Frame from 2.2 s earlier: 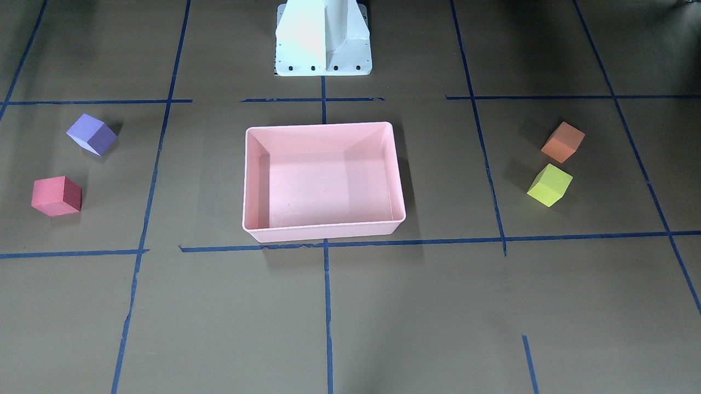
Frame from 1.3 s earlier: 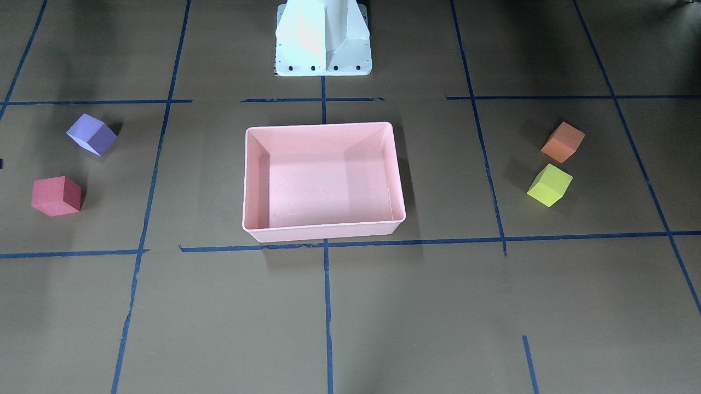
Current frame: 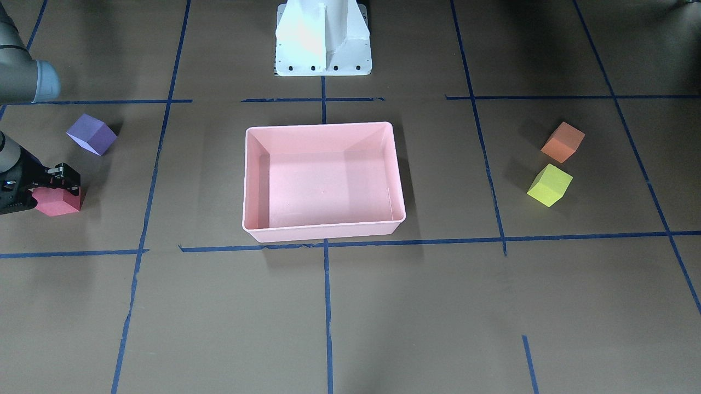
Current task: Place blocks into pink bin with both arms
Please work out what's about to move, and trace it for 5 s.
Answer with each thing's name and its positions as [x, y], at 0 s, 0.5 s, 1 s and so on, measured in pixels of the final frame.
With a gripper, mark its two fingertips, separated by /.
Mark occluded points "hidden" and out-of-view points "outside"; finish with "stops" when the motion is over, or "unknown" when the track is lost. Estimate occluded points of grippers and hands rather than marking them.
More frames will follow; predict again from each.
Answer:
red block: [57, 196] [87, 202] [164, 194] [263, 181] [330, 173] [335, 175] stops
yellow block: [550, 185] [550, 185] [550, 185] [550, 185] [550, 185] [550, 185] [549, 185] [548, 185] [539, 186] [515, 190] [491, 194]
robot's left gripper: outside outside outside outside/[691, 108] [659, 142]/[620, 123] [629, 165]/[592, 145] [589, 182]/[554, 165] [564, 185]/[531, 168] [558, 191]/[525, 175] [541, 193]/[520, 182] [500, 197]/[478, 191]
robot's right gripper: [77, 192]/[36, 200] [98, 197]/[69, 203] [186, 202]/[158, 205] [297, 166]/[267, 165] [345, 139]/[304, 134] [310, 145]/[265, 145] [259, 148]/[212, 151] [249, 149]/[202, 153] [245, 150]/[198, 154] [217, 155]/[168, 161] [110, 150]/[58, 162]

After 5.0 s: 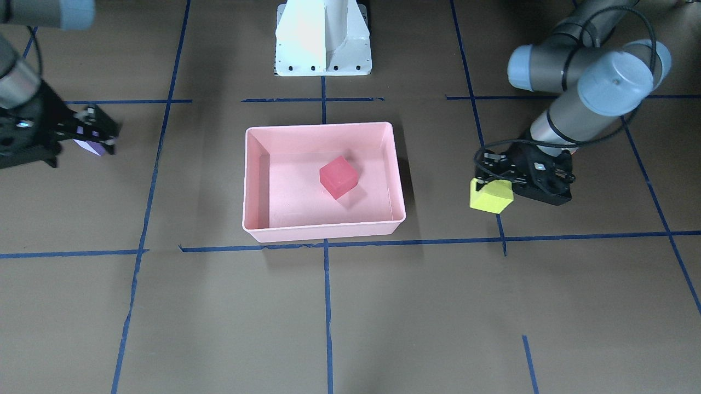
yellow block: [491, 194] [436, 199] [381, 205] [363, 207] stops
purple block: [92, 135] [92, 135] [92, 135] [92, 135] [93, 135] [95, 135] [115, 136] [168, 136] [221, 137] [264, 150] [290, 160]
robot's left gripper: [500, 197]/[478, 191] [395, 173]/[368, 171] [382, 166]/[339, 163] [382, 166]/[338, 163] [385, 166]/[342, 163] [389, 167]/[346, 164] [393, 166]/[350, 162] [410, 163]/[368, 156] [462, 169]/[420, 155] [528, 166]/[488, 145] [564, 149]/[526, 127]
robot's right gripper: [110, 150]/[58, 162] [40, 122]/outside [60, 125]/[16, 146] [91, 117]/[57, 142] [100, 114]/[71, 139] [101, 117]/[73, 142] [110, 126]/[90, 141] [160, 132]/[135, 141] [239, 130]/[212, 128] [304, 121]/[274, 115] [306, 117]/[262, 115]

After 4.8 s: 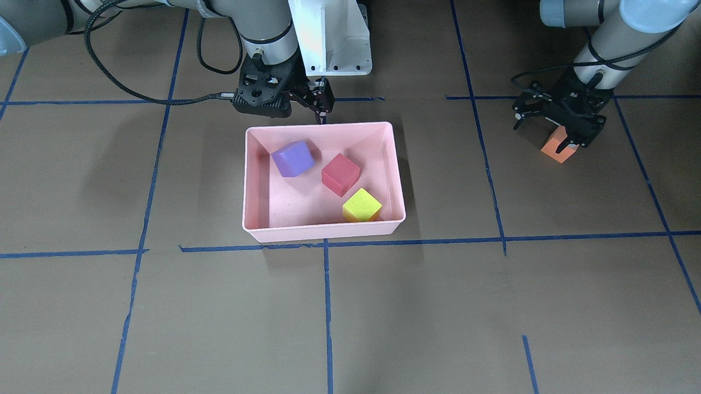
orange block: [563, 142] [563, 142] [563, 142] [563, 142] [563, 142] [563, 142] [563, 142] [561, 142] [556, 140] [536, 159] [463, 167]
robot's left gripper: [555, 153]/[516, 131] [584, 143]/[547, 121] [603, 138]/[567, 116] [609, 143]/[575, 120] [610, 149]/[577, 128] [600, 147]/[567, 129] [583, 153]/[553, 134] [572, 160]/[546, 144] [560, 154]/[542, 143] [548, 169]/[528, 158] [485, 186]/[460, 179]
robot's right gripper: [317, 119]/[275, 114] [264, 118]/[218, 122] [166, 128]/[117, 139] [46, 124]/outside outside outside outside outside outside outside outside

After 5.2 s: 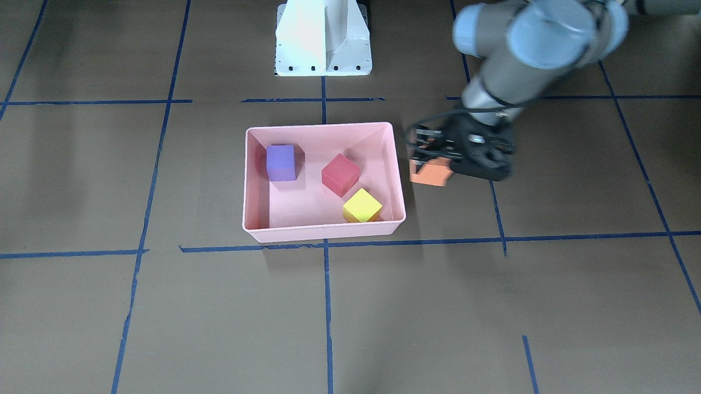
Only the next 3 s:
orange block: [430, 169] [376, 191] [322, 213] [312, 211] [306, 209] stops
robot's left gripper: [442, 179]/[416, 174] [327, 169]/[299, 169] [328, 164]/[283, 164] [399, 161]/[355, 153] [574, 181]/[528, 165] outside outside

